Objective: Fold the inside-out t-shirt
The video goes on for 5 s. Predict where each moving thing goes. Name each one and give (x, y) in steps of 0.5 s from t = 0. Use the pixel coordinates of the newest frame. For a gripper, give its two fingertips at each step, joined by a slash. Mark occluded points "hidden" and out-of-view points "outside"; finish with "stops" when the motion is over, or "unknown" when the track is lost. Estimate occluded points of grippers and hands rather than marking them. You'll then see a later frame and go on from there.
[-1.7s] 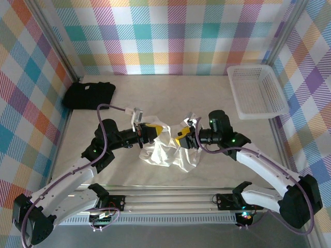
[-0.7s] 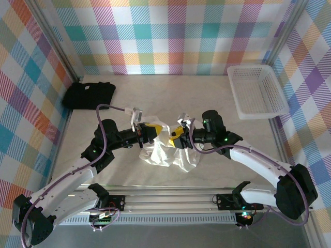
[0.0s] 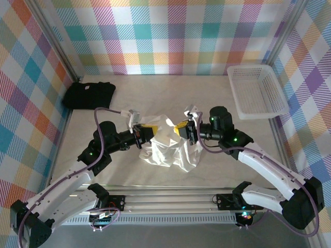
robot's left gripper: (156, 127)/(157, 127) (136, 133)/(144, 134) (142, 131)/(150, 132) (148, 125)/(148, 125) (151, 134)/(151, 134) (159, 142)/(159, 142) (156, 138)/(156, 138) (149, 140)/(149, 140) (149, 140)/(149, 140) (149, 139)/(149, 139) (137, 137)/(144, 138)
robot's right gripper: (175, 128)/(175, 128) (166, 124)/(166, 124) (162, 124)/(162, 124) (164, 124)/(164, 124) (177, 119)/(177, 119) (184, 132)/(186, 131) (188, 138)/(188, 137) (183, 139)/(186, 137) (169, 147)/(174, 140) (170, 138)/(170, 138) (167, 125)/(167, 125)

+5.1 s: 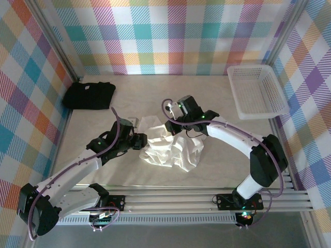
white t-shirt: (171, 144) (171, 144) (171, 144) (172, 142) (173, 141) (171, 140) (167, 141) (160, 135) (143, 115) (148, 128) (150, 128)
robot's left gripper: (137, 138)/(145, 138) (148, 142)/(155, 143) (155, 138)/(155, 138) (149, 133)/(149, 133) (154, 138)/(154, 138) (138, 120)/(138, 120) (120, 115)/(120, 115) (106, 103)/(106, 103) (72, 83)/(72, 82) (94, 110)/(94, 110) (96, 110)/(96, 110)
robot's right gripper: (166, 126)/(166, 126) (165, 125)/(165, 125) (166, 125)/(166, 125) (176, 114)/(176, 114) (173, 112)/(173, 112) (178, 113)/(185, 111) (192, 129)/(201, 128) (201, 116)/(201, 116) (215, 110)/(215, 110) (194, 142)/(201, 142) (183, 140)/(193, 137)

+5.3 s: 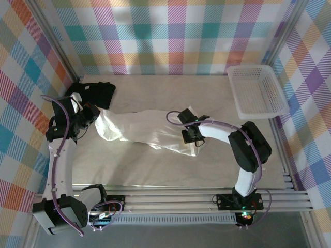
white t-shirt: (151, 128) (151, 128) (152, 129) (152, 128) (152, 128) (152, 128) (141, 106) (142, 112) (138, 115) (134, 118) (140, 118)
robot's left gripper: (97, 110)/(97, 110) (98, 110)/(98, 110) (98, 110)/(98, 110) (98, 110)/(98, 110) (98, 110)/(98, 110) (98, 109)/(99, 109) (46, 53)/(46, 53) (55, 42)/(55, 42) (60, 33)/(60, 33) outside (44, 13)/(44, 13)
robot's right gripper: (188, 138)/(195, 136) (199, 137)/(201, 136) (198, 136)/(201, 136) (205, 130)/(205, 130) (200, 125)/(200, 125) (201, 129)/(201, 129) (245, 60)/(245, 60) (237, 57)/(237, 57) (234, 48)/(234, 48) (265, 62)/(265, 62) (247, 42)/(247, 42)

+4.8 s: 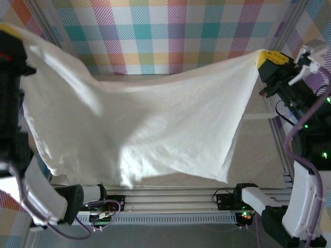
white t-shirt: (132, 120) (153, 116) (157, 121) stops
robot's left gripper: (5, 25)/(6, 25) (95, 35)/(96, 35) (110, 65)/(118, 61) (181, 129)/(188, 137) (198, 150)/(200, 157) (194, 139)/(194, 139) (192, 138)/(192, 138) (192, 138)/(192, 138) (190, 141)/(190, 142) stops
robot's right gripper: (263, 51)/(263, 51) (223, 48)/(224, 48) (206, 74)/(213, 75) (212, 142)/(221, 144) (213, 141)/(213, 141) (206, 118)/(209, 119) (200, 132)/(208, 133) (207, 130)/(208, 130) (210, 122)/(210, 122) (206, 128)/(208, 129) (216, 131)/(222, 132)

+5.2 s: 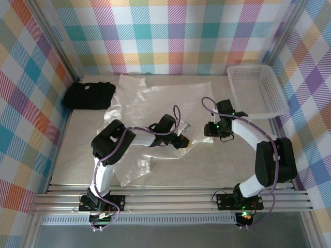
white t-shirt: (155, 122) (155, 122) (155, 121) (155, 122) (156, 122) (156, 122) (156, 120) (157, 118) (158, 118) (160, 116) (160, 114)
robot's left gripper: (190, 144)/(190, 144) (191, 144)/(191, 144) (191, 144)/(191, 144) (191, 144)/(191, 144) (187, 136)/(191, 139) (165, 131)/(171, 132) (139, 134)/(149, 133) (124, 154)/(134, 151) (142, 150)/(151, 147) (157, 133)/(166, 131) (146, 166)/(158, 167)
robot's right gripper: (207, 133)/(215, 134) (212, 135)/(213, 135) (207, 127)/(207, 127) (208, 133)/(208, 133) (219, 132)/(219, 132) (217, 133)/(217, 133) (216, 134)/(216, 134) (227, 119)/(227, 119) (226, 117)/(226, 117) stops

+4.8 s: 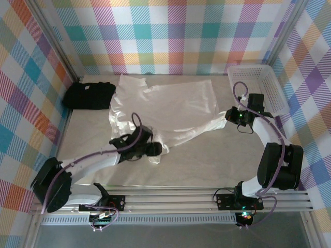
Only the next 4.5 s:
white t-shirt: (160, 114) (160, 114) (160, 114) (160, 114) (160, 114) (160, 110) (153, 88) (159, 103) (152, 111) (135, 117)
robot's left gripper: (148, 148)/(158, 148) (149, 167)/(161, 168) (154, 162)/(164, 163) (157, 159)/(166, 159) (157, 158)/(161, 158) (138, 133)/(138, 133) (43, 74)/(43, 74) (76, 58)/(76, 58) (61, 43)/(61, 43) outside
robot's right gripper: (227, 115)/(227, 115) (225, 115)/(225, 115) (224, 115)/(224, 115) (223, 116)/(223, 116) (223, 116)/(223, 116) (223, 109)/(223, 109) (259, 61)/(259, 61) (242, 64)/(242, 64) (247, 54)/(247, 54) (275, 67)/(275, 67)

